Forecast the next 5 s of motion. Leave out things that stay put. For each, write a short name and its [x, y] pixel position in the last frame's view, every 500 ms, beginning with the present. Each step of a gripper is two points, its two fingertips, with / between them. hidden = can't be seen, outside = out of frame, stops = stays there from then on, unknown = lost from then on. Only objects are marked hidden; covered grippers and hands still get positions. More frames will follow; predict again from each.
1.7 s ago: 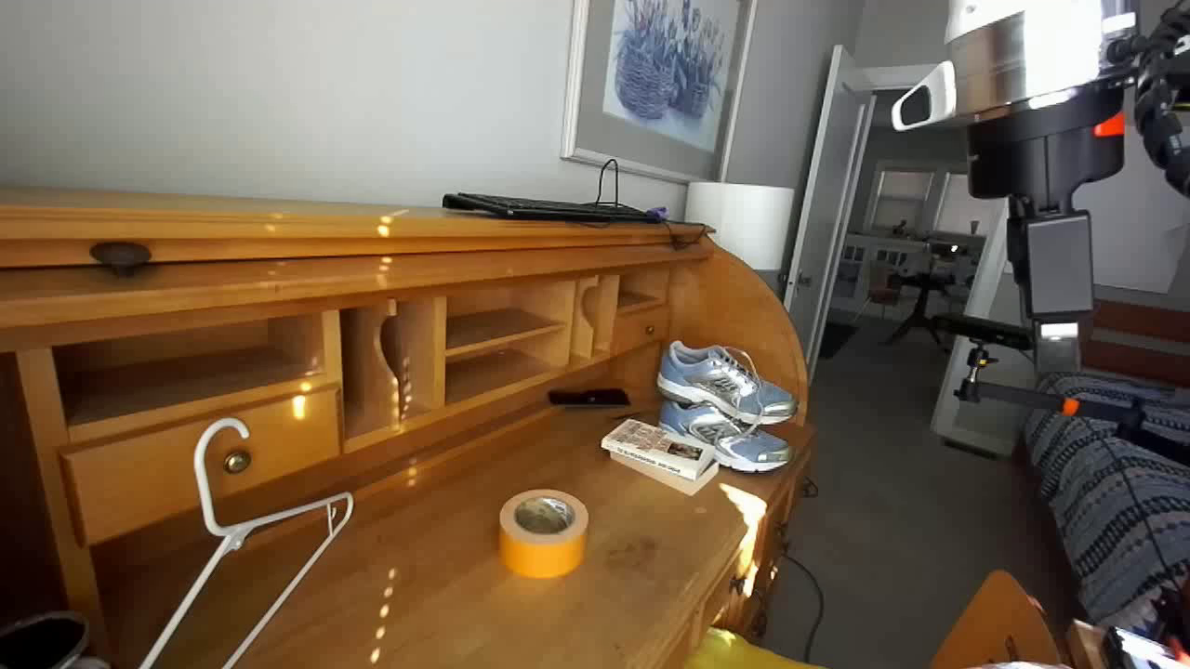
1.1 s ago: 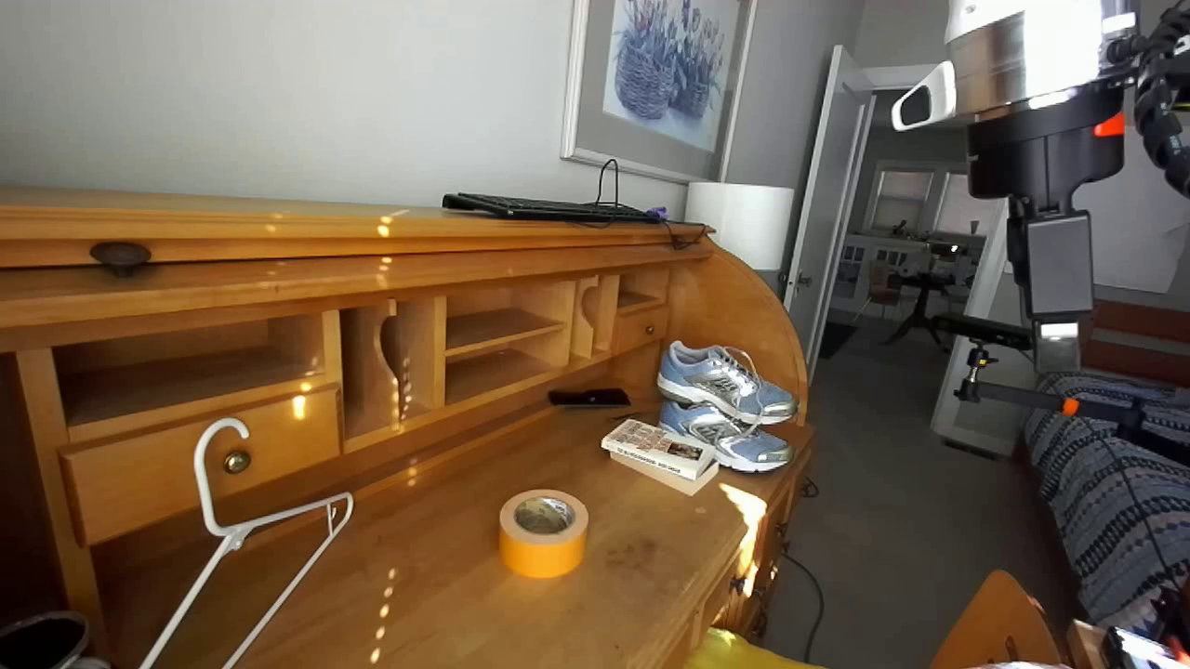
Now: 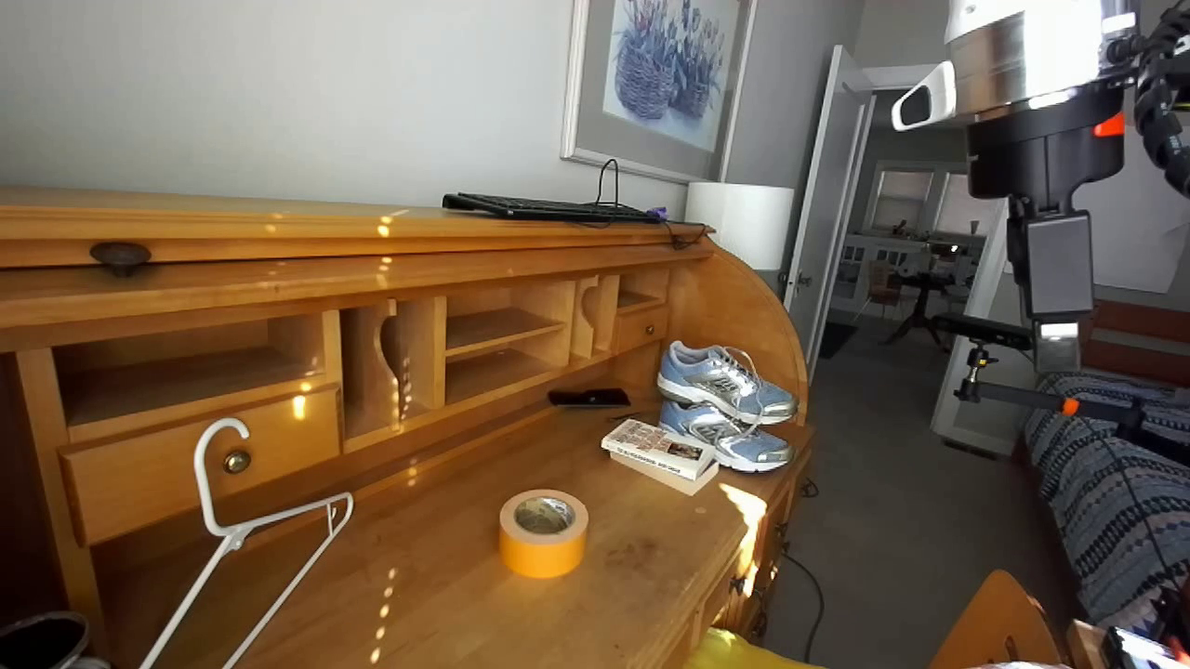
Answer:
gripper: [1039, 325]/[1055, 369] [1015, 297]/[1018, 333] [912, 238]/[896, 262] [800, 211]/[777, 228] [763, 200]/[737, 213] [746, 179]/[722, 191] [692, 152]/[674, 161] [651, 152]/[632, 158] [607, 166]/[580, 173] [575, 169]/[539, 175] [551, 178]/[513, 184]

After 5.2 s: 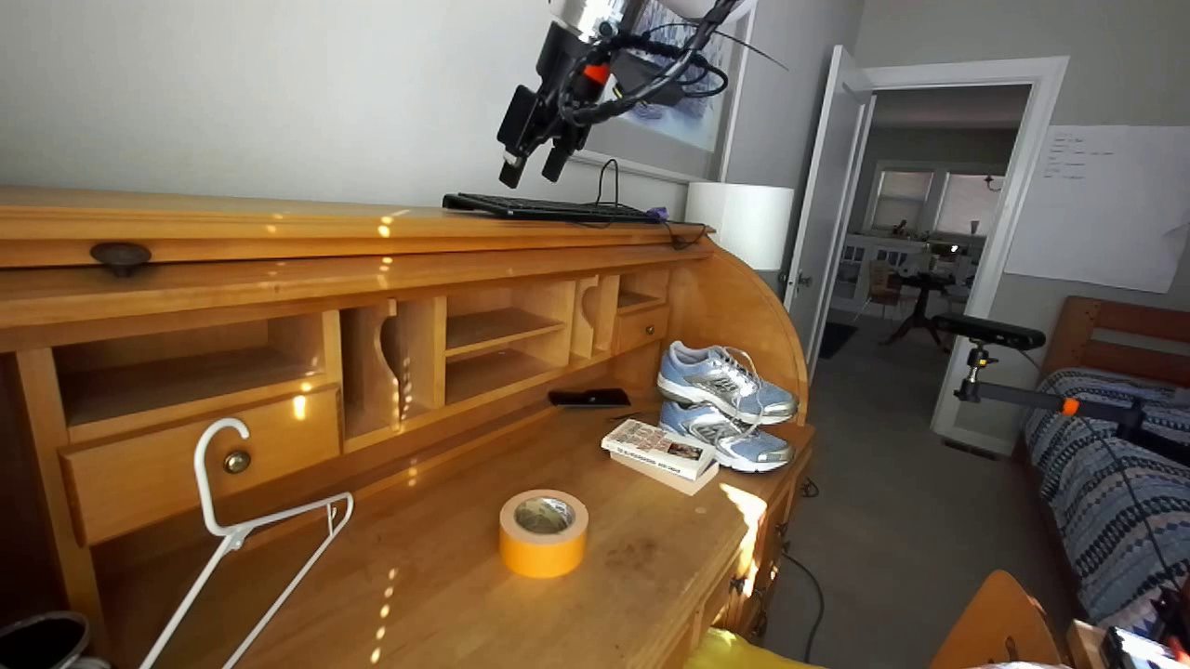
gripper: [548, 179]/[510, 185] [546, 183]/[508, 191] [507, 200]/[478, 207] [478, 197]/[471, 199] [477, 204]/[476, 204] [479, 201]/[479, 201] [488, 203]/[487, 203] stops

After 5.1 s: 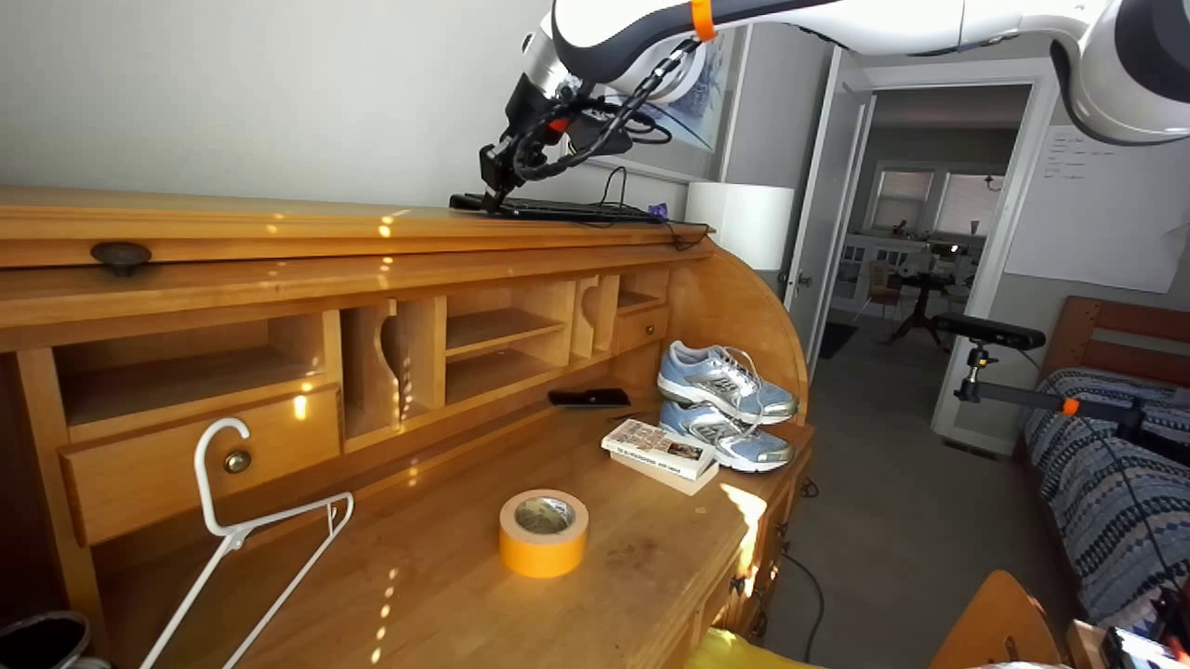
black keyboard: [560, 208] [563, 208] [566, 209] [569, 210] [572, 210] [576, 210] [580, 210] [584, 210] [587, 210] stops
gripper: [489, 210]/[489, 210] [494, 211]/[493, 211] [498, 211]/[498, 211] [504, 211]/[503, 211] [510, 211]/[509, 211] [516, 211]/[516, 211] [523, 211]/[522, 211] [528, 212]/[528, 212] [535, 213]/[535, 213] [544, 213]/[544, 213] [550, 213]/[550, 213]

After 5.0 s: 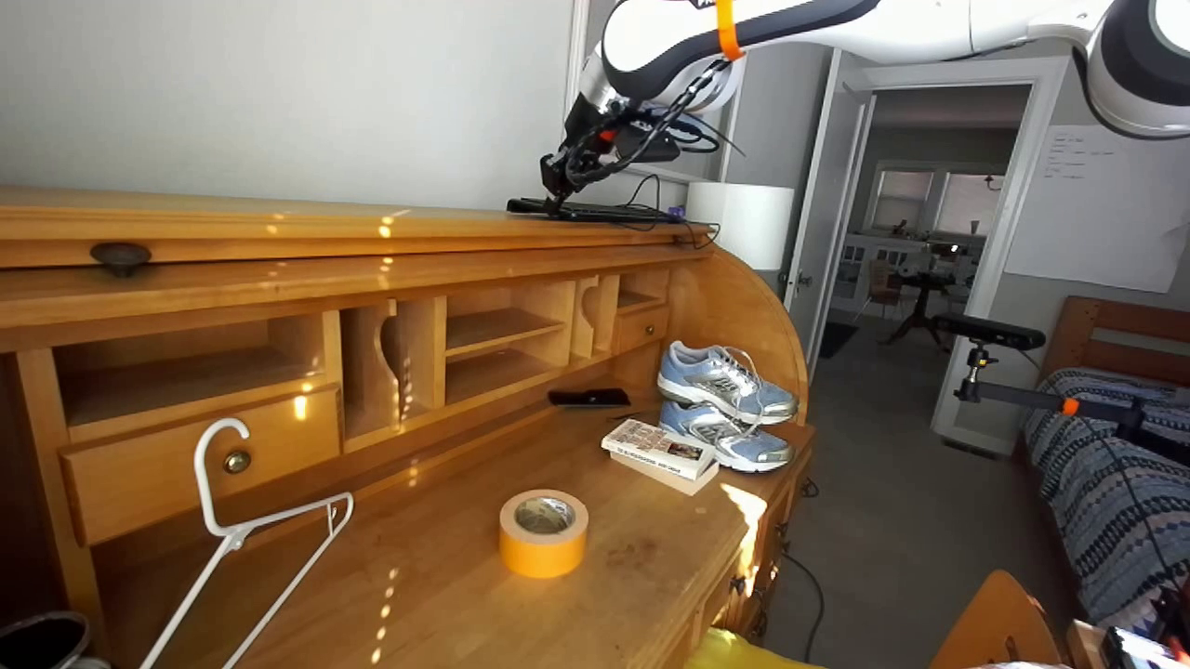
gripper: [550, 213]/[550, 213] [556, 213]/[556, 213] [561, 214]/[560, 214] [565, 214]/[564, 214] [571, 214]/[570, 214] [576, 214]/[576, 214] [581, 213]/[581, 213] [585, 213]/[584, 213] [584, 200]/[584, 200] [571, 182]/[571, 182] [594, 199]/[578, 200]

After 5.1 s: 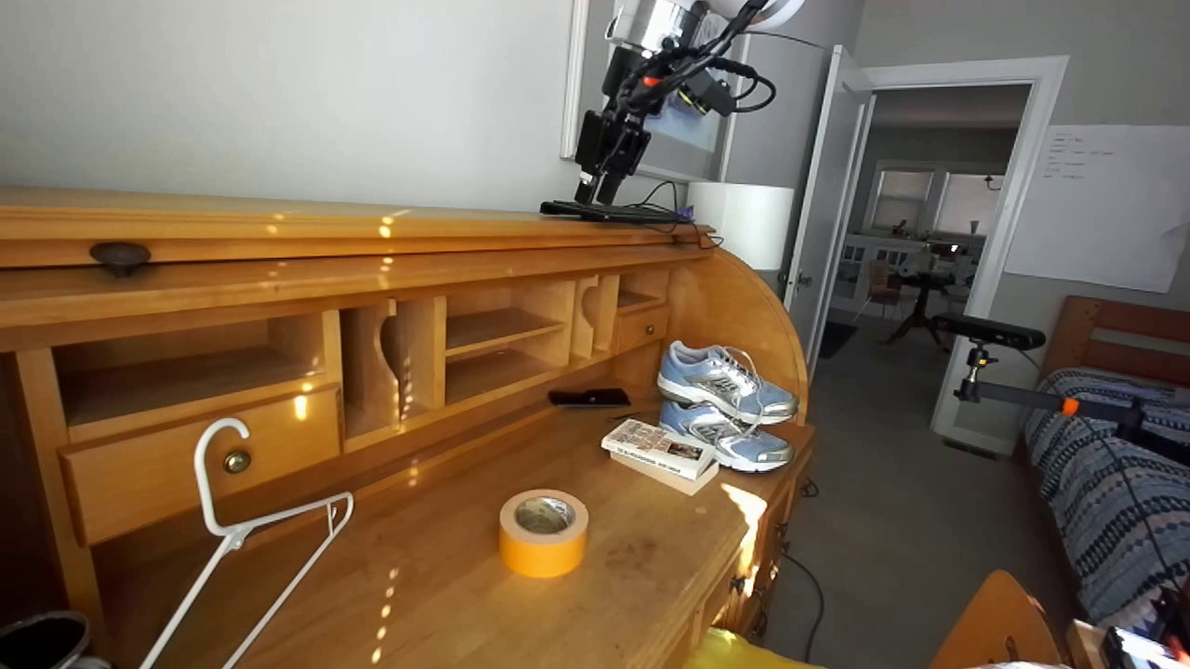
gripper: [604, 204]/[585, 205] [671, 235]/[646, 237] [716, 280]/[695, 288] [725, 305]/[706, 319] [723, 303]/[703, 316] [722, 321]/[703, 336] [713, 333]/[695, 349] [694, 343]/[677, 360] [689, 355]/[673, 372] [690, 365]/[674, 383] [687, 376]/[677, 388]

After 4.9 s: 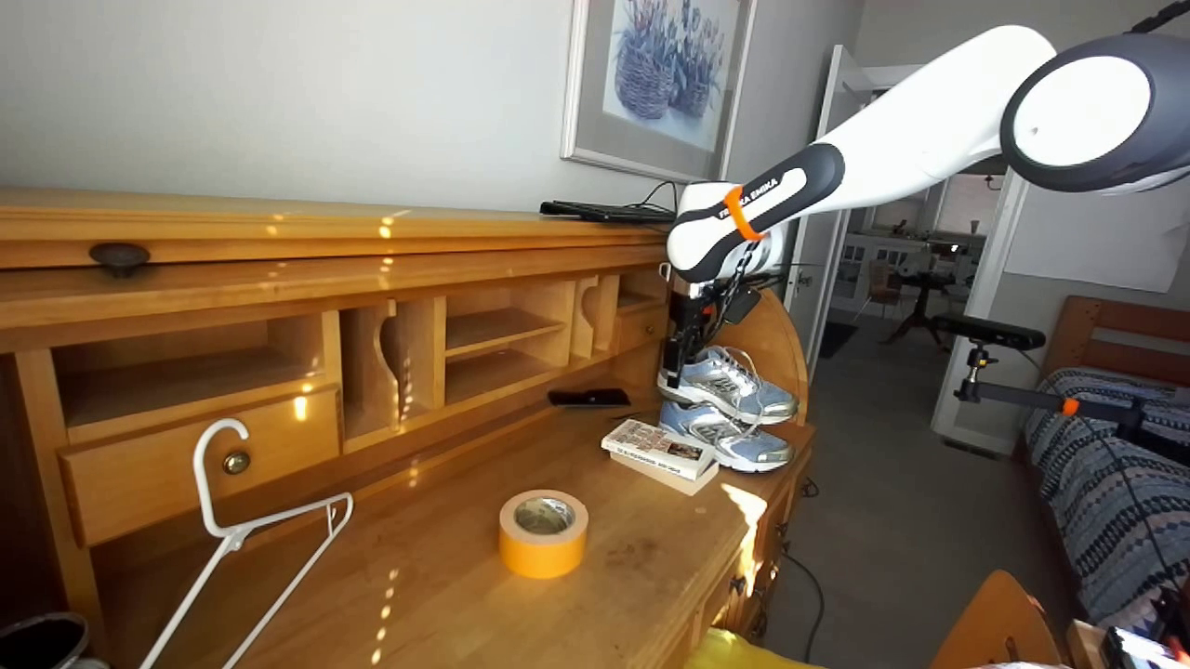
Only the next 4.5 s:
blue and white sneaker: [723, 385] [721, 384] [721, 380] [718, 365] [703, 341] [682, 314] [674, 287] [678, 255] [666, 235] [642, 215]
gripper: [688, 373]/[675, 387] [686, 381]/[682, 385] [688, 371]/[686, 373] [684, 350]/[682, 351] [666, 324]/[664, 325] [646, 298]/[645, 299] [639, 268]/[638, 269] [643, 232]/[642, 233] [632, 209]/[630, 209] [607, 186]/[605, 186]

